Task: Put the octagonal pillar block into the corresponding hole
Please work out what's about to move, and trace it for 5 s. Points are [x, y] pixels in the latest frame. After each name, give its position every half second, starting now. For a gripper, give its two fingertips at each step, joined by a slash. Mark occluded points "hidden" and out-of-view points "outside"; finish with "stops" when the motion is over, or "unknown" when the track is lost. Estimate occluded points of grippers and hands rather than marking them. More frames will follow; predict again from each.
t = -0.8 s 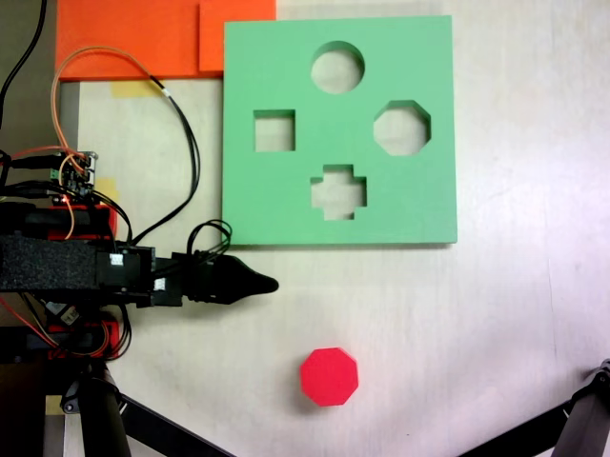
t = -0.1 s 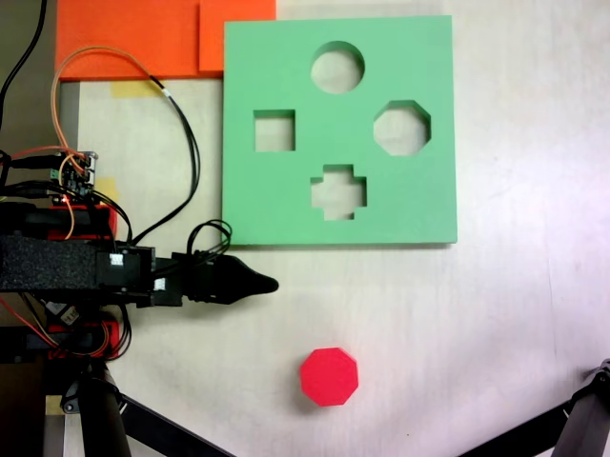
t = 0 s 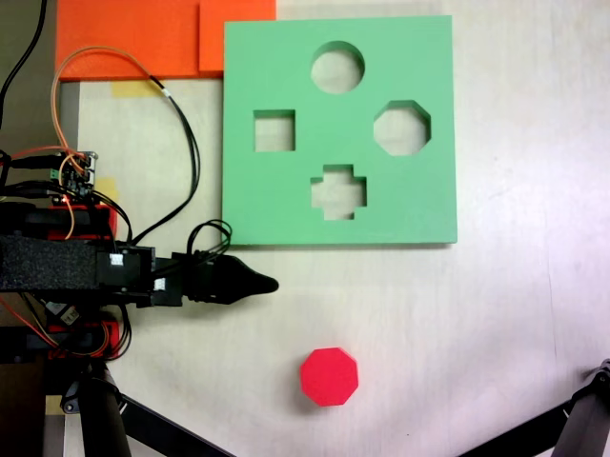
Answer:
red octagonal pillar block: [329, 377] [329, 377] [329, 377] [329, 377] [329, 377] [332, 375] [331, 370] [343, 297] [364, 182] [371, 149] [396, 127]
black robot gripper: [274, 285]/[278, 285] [260, 294]/[267, 308] [275, 307]/[280, 333] [315, 329]/[314, 384] [326, 347]/[322, 440] [332, 348]/[330, 417] [334, 343]/[331, 399] [342, 269]/[337, 326] [359, 153]/[359, 209] [370, 121]/[378, 175] [396, 101]/[404, 154]

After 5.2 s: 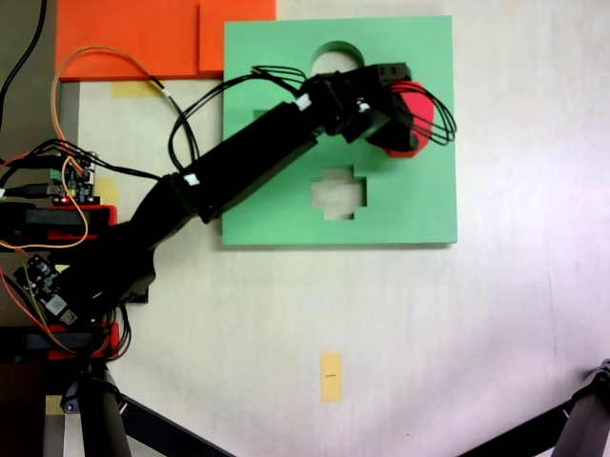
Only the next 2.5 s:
black robot gripper: [404, 94]/[413, 148] [400, 95]/[408, 153] [393, 104]/[397, 179] [376, 165]/[390, 211] [341, 233]/[354, 249] [294, 264]/[300, 265]

